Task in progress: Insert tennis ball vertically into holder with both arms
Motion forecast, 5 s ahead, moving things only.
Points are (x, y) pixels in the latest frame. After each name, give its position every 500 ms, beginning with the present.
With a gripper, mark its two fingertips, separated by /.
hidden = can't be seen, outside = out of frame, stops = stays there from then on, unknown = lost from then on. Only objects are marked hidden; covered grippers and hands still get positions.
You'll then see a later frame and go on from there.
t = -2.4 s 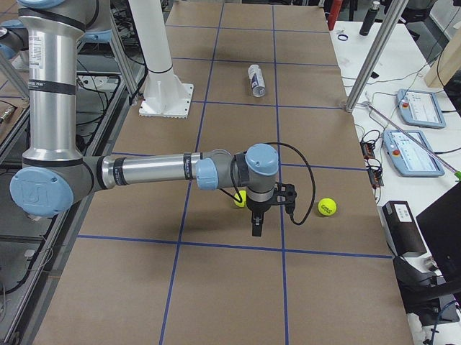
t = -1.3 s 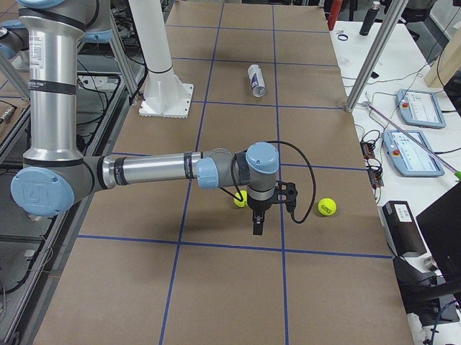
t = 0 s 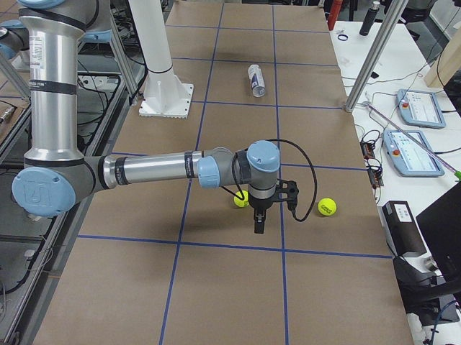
robot's left gripper: outside outside outside/(283, 5) (288, 22)/(276, 27) (282, 41)/(268, 44) (277, 55)/(262, 58) (268, 72)/(252, 73) (269, 79)/(254, 81) (267, 81)/(252, 83) (266, 85)/(251, 88) (265, 89)/(250, 91)

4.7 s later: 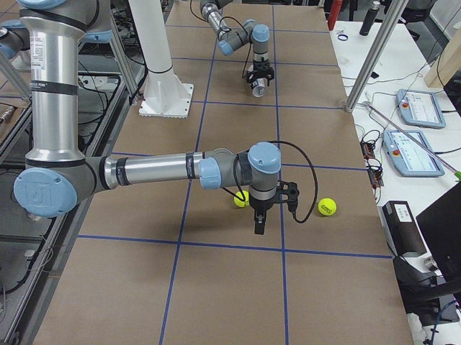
clear tennis ball can: (256, 80) (256, 80) (257, 80) (258, 79) (258, 79) (262, 76) (268, 72) (273, 67) (277, 69) (270, 79) (264, 87)
robot's left gripper: (266, 87)/(251, 90) (264, 90)/(249, 92) (263, 93)/(248, 95) (263, 93)/(249, 95) (263, 92)/(251, 94) (272, 80)/(259, 82) (277, 71)/(264, 74) (284, 62)/(270, 64) (290, 52)/(277, 55) (280, 66)/(268, 67) (274, 75)/(262, 77)
robot's right gripper: (261, 208)/(260, 232) (261, 208)/(259, 232) (261, 208)/(260, 232) (261, 208)/(259, 232) (261, 208)/(259, 232) (261, 208)/(260, 231) (261, 208)/(260, 231) (261, 208)/(260, 231) (261, 207)/(260, 230) (262, 206)/(261, 230) (266, 198)/(265, 220)

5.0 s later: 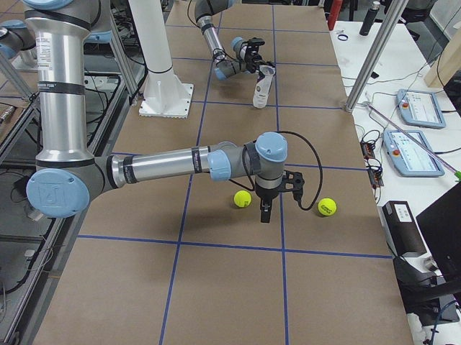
yellow tennis ball: (242, 199) (242, 199) (242, 199) (242, 199) (242, 199) (242, 199) (242, 199) (242, 195) (246, 178) (260, 133) (265, 104)
robot's right gripper: (266, 198)/(265, 221) (269, 180)/(267, 200) (263, 171)/(262, 190) (253, 170)/(254, 188) (243, 180)/(245, 198) (239, 187)/(242, 205) (240, 190)/(243, 207) (241, 193)/(243, 205) (244, 177)/(246, 189) (260, 129)/(260, 141) (266, 85)/(263, 96)

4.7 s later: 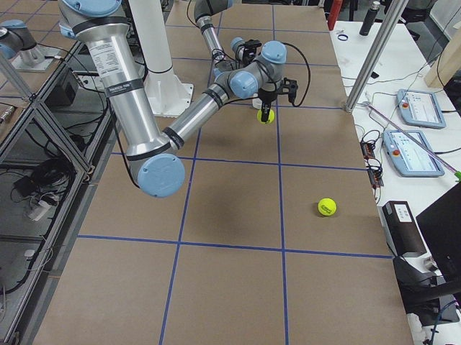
yellow tennis ball: (266, 116) (265, 97) (264, 77) (263, 62) (263, 66) (262, 71) (262, 78) (261, 88) (260, 97) (260, 100) hidden
robot's right gripper: (265, 110)/(264, 122) (265, 73)/(262, 83) (263, 54)/(260, 63) (264, 58)/(260, 66) (263, 60)/(260, 69) (263, 62)/(260, 70) (264, 58)/(260, 70) (264, 59)/(261, 71) (266, 67)/(265, 79) (268, 69)/(267, 82) (274, 81)/(276, 94)

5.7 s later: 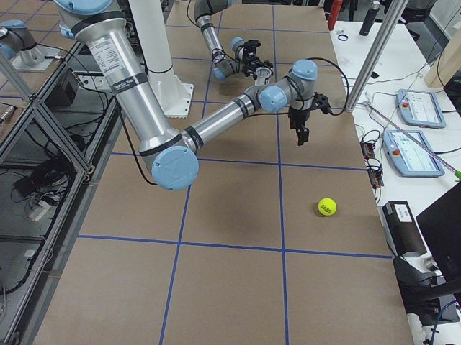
yellow tennis ball: (327, 207) (327, 207) (327, 207) (328, 207) (327, 194) (322, 153) (302, 112) (279, 81) (263, 62) (263, 67) (262, 72)
robot's right gripper: (293, 130)/(300, 145) (306, 174)/(316, 191) (318, 199)/(330, 214) (322, 201)/(334, 215) (327, 198)/(336, 208) (322, 152)/(327, 164) (304, 106)/(304, 119) (277, 74)/(275, 85) (265, 59)/(261, 68) (264, 56)/(260, 66) (266, 56)/(263, 65)

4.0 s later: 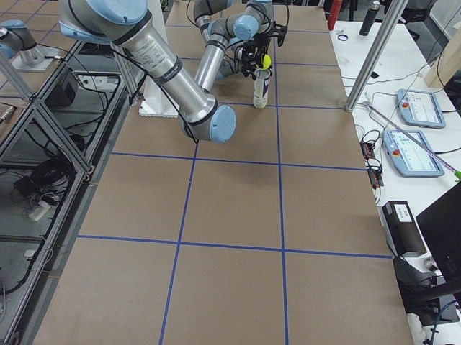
yellow tennis ball: (263, 62) (263, 67) (262, 71) (262, 77) (262, 83) (262, 88) stops
robot's left gripper: (270, 76)/(255, 80) (270, 76)/(255, 81) (270, 76)/(255, 81) (270, 76)/(255, 81) (271, 76)/(255, 80) (276, 66)/(261, 71) (279, 58)/(265, 63) (287, 50)/(273, 56) (296, 37)/(285, 44) (300, 15)/(291, 20) outside/(286, 2)
robot's right gripper: (265, 59)/(261, 69) (264, 56)/(260, 66) (266, 56)/(263, 65) (266, 53)/(263, 66) (267, 53)/(264, 66) (278, 64)/(277, 77) (292, 98)/(297, 111) (305, 147)/(316, 163) (298, 201)/(310, 223) (282, 231)/(289, 256) (269, 240)/(273, 268)

